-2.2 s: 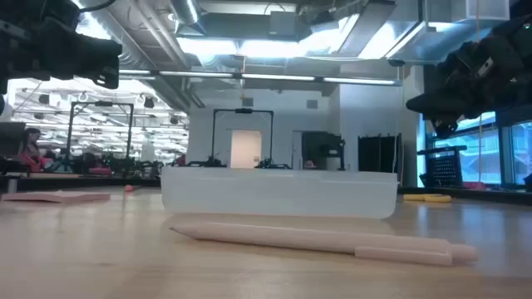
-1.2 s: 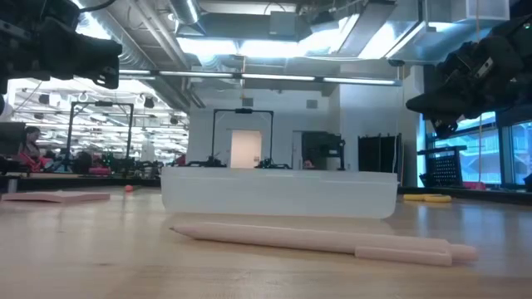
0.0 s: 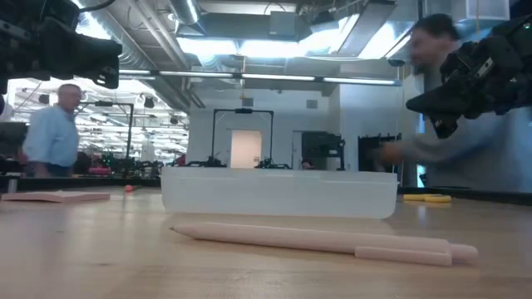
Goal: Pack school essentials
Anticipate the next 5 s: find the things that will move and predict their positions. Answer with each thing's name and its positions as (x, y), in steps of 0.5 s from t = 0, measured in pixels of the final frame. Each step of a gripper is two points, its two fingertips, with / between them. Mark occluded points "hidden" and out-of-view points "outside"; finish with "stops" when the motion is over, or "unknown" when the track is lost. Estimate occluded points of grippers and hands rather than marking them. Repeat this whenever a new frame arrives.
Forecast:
robot's left gripper: (117, 47)/(114, 46) (129, 11)/(127, 9) (160, 15)/(159, 13) (136, 54)/(136, 52) (143, 55)/(144, 52) (146, 58)/(148, 56) (132, 82)/(139, 78) (130, 82)/(138, 78) (131, 83)/(139, 79) (126, 87)/(135, 83) (119, 103)/(141, 100)
robot's right gripper: (407, 106)/(406, 107) (412, 84)/(411, 85) (428, 18)/(427, 20) (426, 27)/(425, 29) (431, 49)/(430, 51) (429, 45)/(428, 47) (423, 41)/(422, 43) stops

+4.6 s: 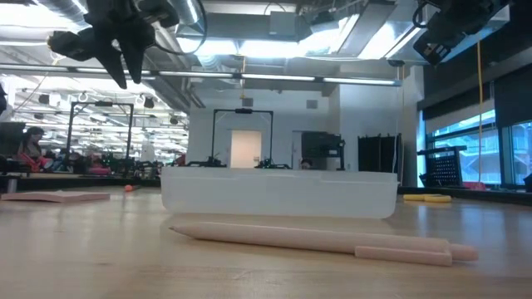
dark pencil with red eraser cap: (134, 188) (134, 188) (134, 188) (134, 188) (134, 188) (134, 188) (134, 188) (134, 188) (134, 187) (133, 187) (145, 175)
robot's left gripper: (124, 87)/(136, 83) (122, 108)/(144, 106) (132, 142)/(153, 141) (125, 166)/(146, 165) (117, 183)/(137, 183) (117, 189)/(137, 190) (117, 189)/(135, 190) (117, 189)/(131, 190) (120, 189)/(126, 189) (123, 188)/(125, 189) (133, 178)/(135, 178)

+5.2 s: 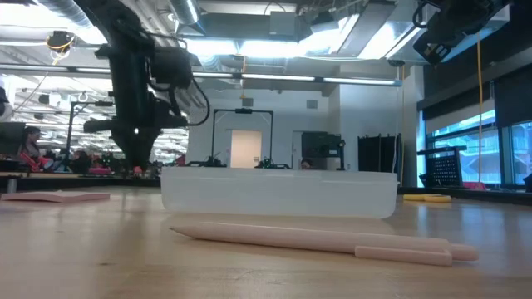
dark pencil with red eraser cap: (154, 168) (183, 144) (236, 94) (251, 118) (267, 143) (266, 157) (257, 162) (255, 190) (259, 204) stops
translucent plastic pencil box: (278, 192) (278, 192) (278, 192) (278, 192) (278, 192) (276, 192) (271, 192) (267, 192) stops
robot's left gripper: (141, 168)/(143, 168) (152, 149)/(153, 149) (200, 113)/(200, 112) (229, 123)/(229, 122) (218, 168)/(218, 168) (202, 177)/(201, 177) (201, 177)/(201, 177) (200, 178)/(199, 179) (199, 178)/(198, 179) (194, 137)/(193, 137) (158, 101)/(159, 98)
robot's right gripper: (426, 38)/(424, 40) (426, 38)/(424, 40) (426, 38)/(425, 40) (434, 26)/(433, 28) stops

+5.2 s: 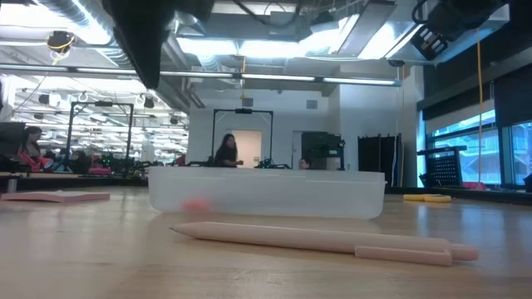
yellow-handled scissors: (421, 197) (421, 197) (421, 197) (421, 197) (421, 197) (421, 197) (419, 196) (417, 195) (404, 171) (358, 138) (315, 106)
robot's left gripper: (152, 87)/(153, 84) (165, 49)/(168, 44) (170, 54)/(173, 49) stops
robot's right gripper: (430, 25)/(429, 27) (410, 81)/(410, 81) (410, 130)/(410, 131) (399, 153)/(404, 156) (401, 187)/(407, 187) (407, 201)/(413, 199) (411, 203)/(413, 203) (411, 201)/(411, 201) (405, 178)/(404, 178) (367, 140)/(366, 140) (349, 113)/(347, 113)

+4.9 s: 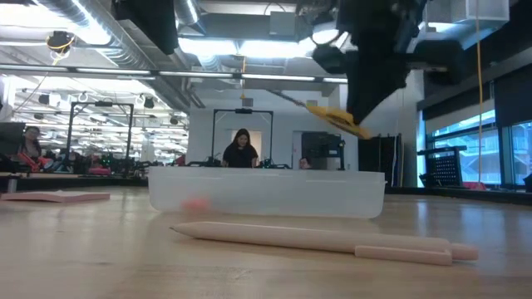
yellow-handled scissors: (325, 114) (302, 112) (295, 145) (293, 168) (294, 183) (295, 197) stops
translucent plastic pencil box: (266, 192) (266, 192) (268, 192) (271, 192) (274, 192) stops
robot's left gripper: (170, 54)/(174, 50) (167, 46)/(170, 42) (169, 46)/(172, 41) (169, 46)/(172, 41) (169, 46)/(172, 41) (169, 46)/(172, 41) (169, 46)/(172, 41) (136, 48)/(141, 43) (81, 63)/(88, 57) (73, 50)/(77, 40) (64, 29)/(63, 15)
robot's right gripper: (353, 122)/(351, 122) (355, 117)/(352, 116) (350, 167)/(347, 167) (356, 195)/(349, 194) (354, 195)/(339, 191) (358, 176)/(340, 171) (364, 86)/(348, 84) (402, 41)/(391, 45) (458, 17)/(442, 27) outside/(468, 15) outside

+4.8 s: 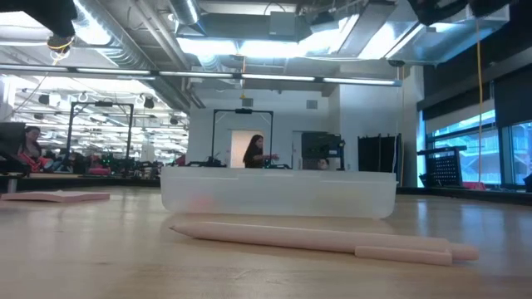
pale pink pen: (326, 242) (326, 242) (325, 241) (322, 240) (316, 240) (316, 240) (316, 240) (315, 240) (312, 240) (301, 241) (310, 241)
robot's left gripper: (69, 33)/(70, 20) (61, 27)/(58, 13) (62, 28)/(58, 14) (65, 26)/(58, 12) (65, 25)/(58, 11) stops
robot's right gripper: outside/(478, 5) (497, 12)/(444, 46) (450, 129)/(392, 142) (430, 253)/(379, 234) (434, 264)/(383, 242) (435, 272)/(389, 249) (442, 292)/(398, 267) (467, 288)/(416, 263) (463, 287)/(433, 272) (454, 282)/(446, 278) (441, 264)/(434, 261)

